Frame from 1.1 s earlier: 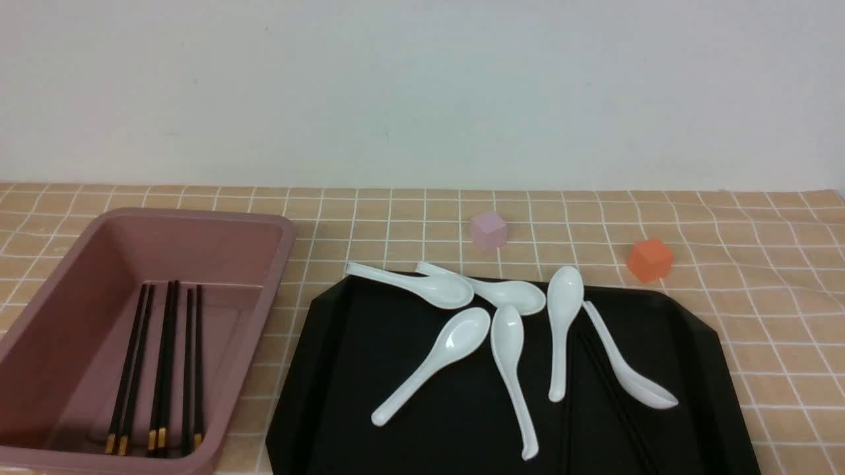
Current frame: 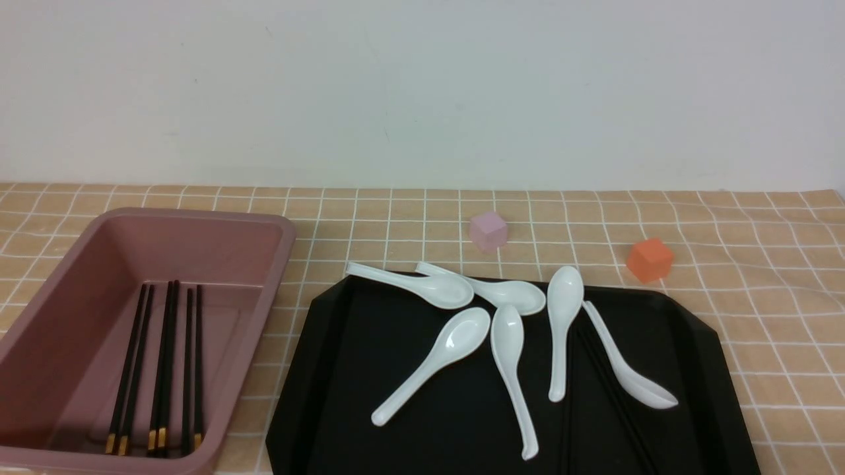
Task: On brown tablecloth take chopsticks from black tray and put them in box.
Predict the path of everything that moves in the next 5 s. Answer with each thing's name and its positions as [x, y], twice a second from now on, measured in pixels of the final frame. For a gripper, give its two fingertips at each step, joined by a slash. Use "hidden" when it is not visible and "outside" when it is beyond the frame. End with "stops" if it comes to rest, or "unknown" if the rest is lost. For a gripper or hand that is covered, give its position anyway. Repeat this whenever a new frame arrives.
black chopstick with gold band: [569, 406] [569, 406] [569, 406] [569, 406] [569, 406] [569, 406] [569, 406] [568, 399] [450, 238] [167, 234] [155, 359]
white soup spoon: [562, 326] [562, 326] [562, 326] [562, 326] [562, 326] [562, 326] [562, 326] [535, 319] [526, 317] stops
white soup spoon: [488, 290] [488, 290] [488, 290] [488, 290] [488, 290] [488, 290] [488, 290] [471, 286] [464, 286] stops
robot's right gripper: outside outside outside outside outside [552, 470]/[595, 472] outside outside [466, 319]/[483, 320] [163, 315]/[180, 313] [164, 384]/[197, 371]

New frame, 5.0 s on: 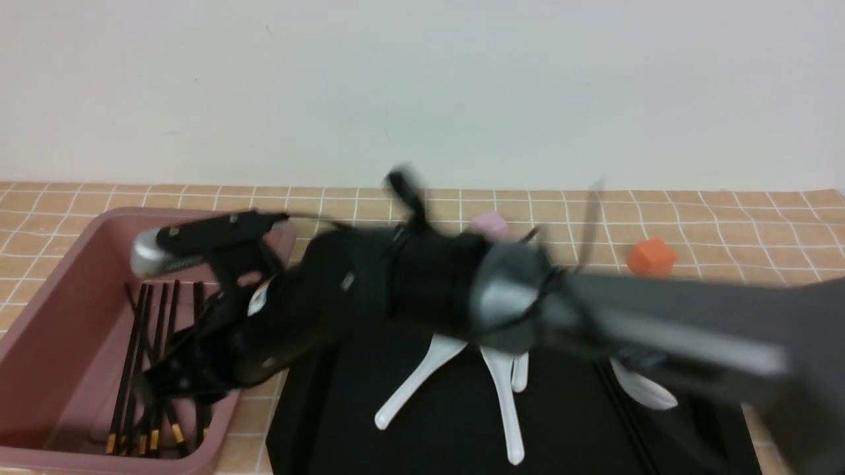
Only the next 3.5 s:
black chopstick with gold band: [156, 368] [198, 378] [202, 372] stops
robot's right gripper: [171, 382]/[204, 369] [481, 240]/[482, 239] outside [829, 460]/[830, 459] outside outside outside outside

